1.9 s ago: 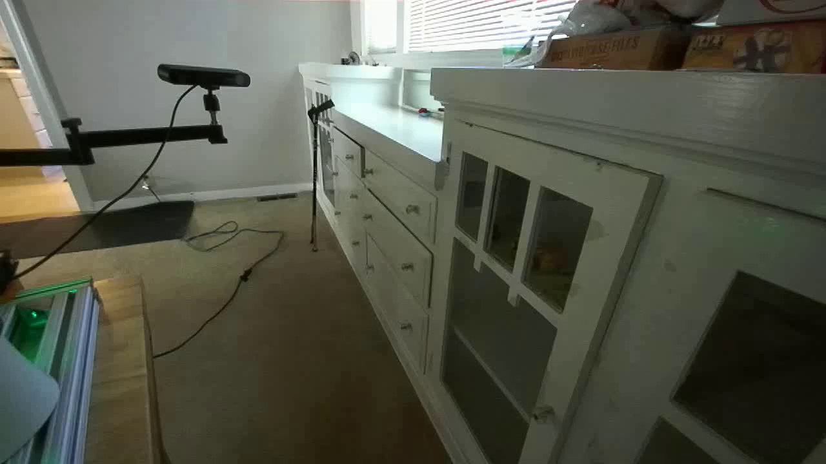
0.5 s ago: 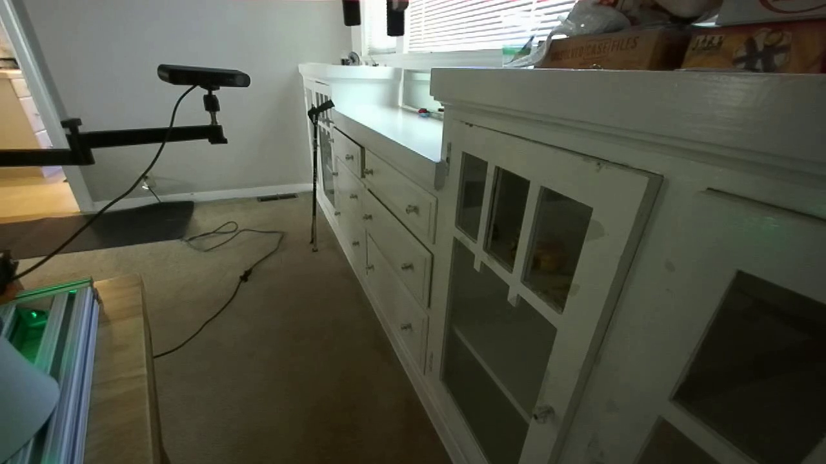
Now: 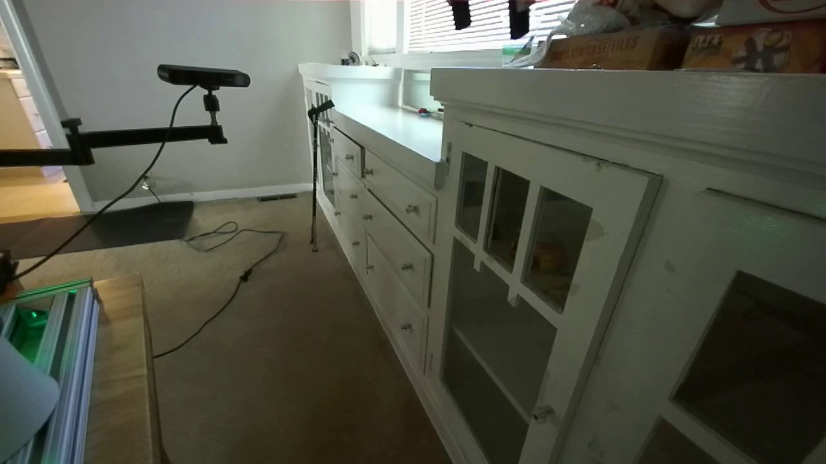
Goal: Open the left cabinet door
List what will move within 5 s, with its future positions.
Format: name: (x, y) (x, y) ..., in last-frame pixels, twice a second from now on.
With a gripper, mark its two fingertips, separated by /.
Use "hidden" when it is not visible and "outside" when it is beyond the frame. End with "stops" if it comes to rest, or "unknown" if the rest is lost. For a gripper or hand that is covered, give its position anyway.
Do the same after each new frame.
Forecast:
gripper: (521, 35)/(468, 28) (576, 71)/(524, 58) (551, 125)/(528, 98) (575, 134)/(553, 102) (581, 184)/(578, 142) (588, 193)/(600, 148) (604, 208)/(634, 160) (585, 213)/(617, 168) (583, 208)/(608, 161) (587, 190)/(601, 138) (613, 237)/(630, 178)

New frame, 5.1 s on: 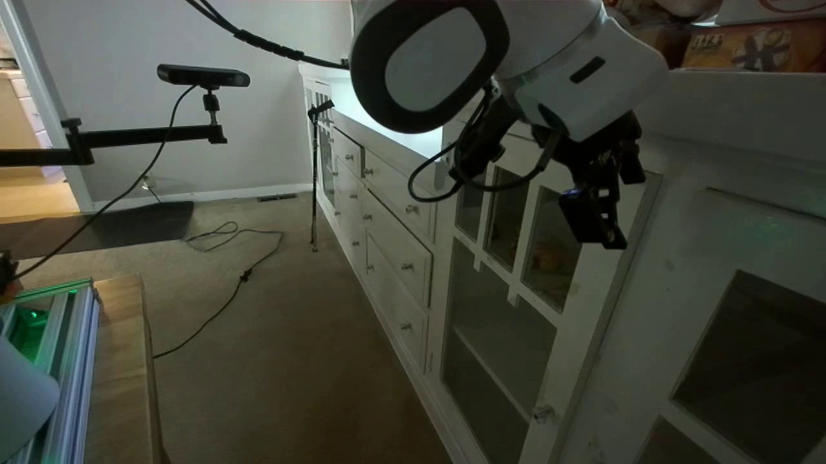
gripper: (616, 243)/(633, 183) (601, 243)/(616, 185) (604, 235)/(617, 175) (607, 220)/(621, 158) (617, 222)/(632, 159) (621, 225)/(635, 163) (615, 232)/(629, 171) (601, 231)/(617, 172) (557, 226)/(576, 171) (578, 192)/(597, 133) (606, 199)/(624, 135)

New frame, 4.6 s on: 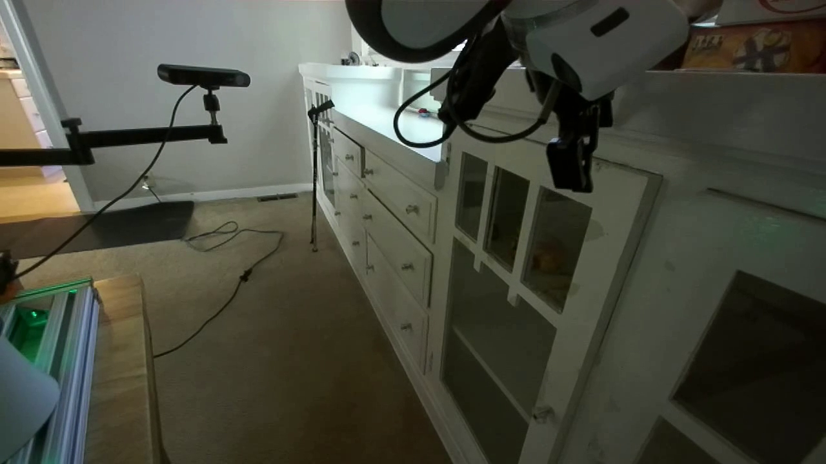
white glass-paned cabinet door: (523, 294) (523, 294) (523, 294) (523, 294) (523, 294) (523, 294) (522, 294) (519, 296) (513, 297) (502, 299) (483, 302)
gripper: (583, 188)/(602, 129) (608, 204)/(626, 140) (600, 225)/(618, 163) (612, 227)/(628, 167) (614, 232)/(629, 172) (615, 232)/(629, 172) (614, 231)/(628, 172) (607, 231)/(623, 173) (590, 234)/(609, 175) (556, 237)/(580, 176) (504, 238)/(534, 176)

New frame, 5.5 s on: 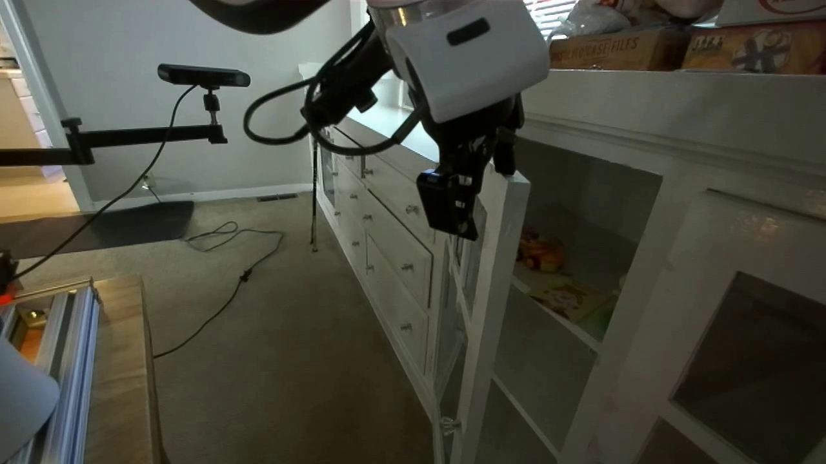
white glass-paned cabinet door: (469, 302) (456, 301) (440, 300) (417, 297) (407, 296) stops
gripper: (471, 235)/(505, 176) (439, 237)/(475, 186) (423, 235)/(456, 188) (375, 219)/(408, 182) (327, 179)/(366, 149) (379, 150)/(404, 112) (470, 161)/(476, 113) (490, 189)/(494, 144) (461, 214)/(471, 172) (430, 213)/(446, 174) (416, 212)/(432, 175)

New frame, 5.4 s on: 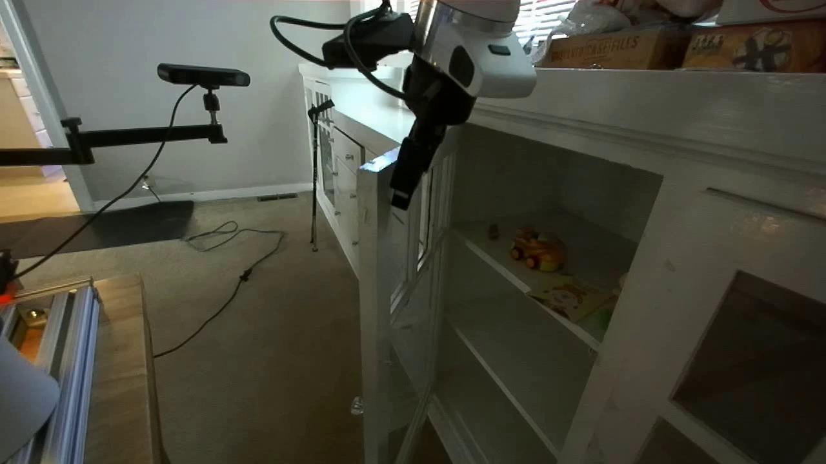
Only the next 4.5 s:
white glass-paned cabinet door: (400, 295) (385, 292) (366, 289) (352, 285) (344, 279) (337, 272) (334, 266) stops
gripper: (401, 208)/(421, 173) (371, 204)/(400, 174) (331, 197)/(367, 173) (302, 188)/(343, 166) (309, 167)/(347, 144) (298, 166)/(335, 143) (279, 170)/(317, 148) (287, 184)/(323, 162) (321, 215)/(347, 190) (350, 194)/(364, 169)

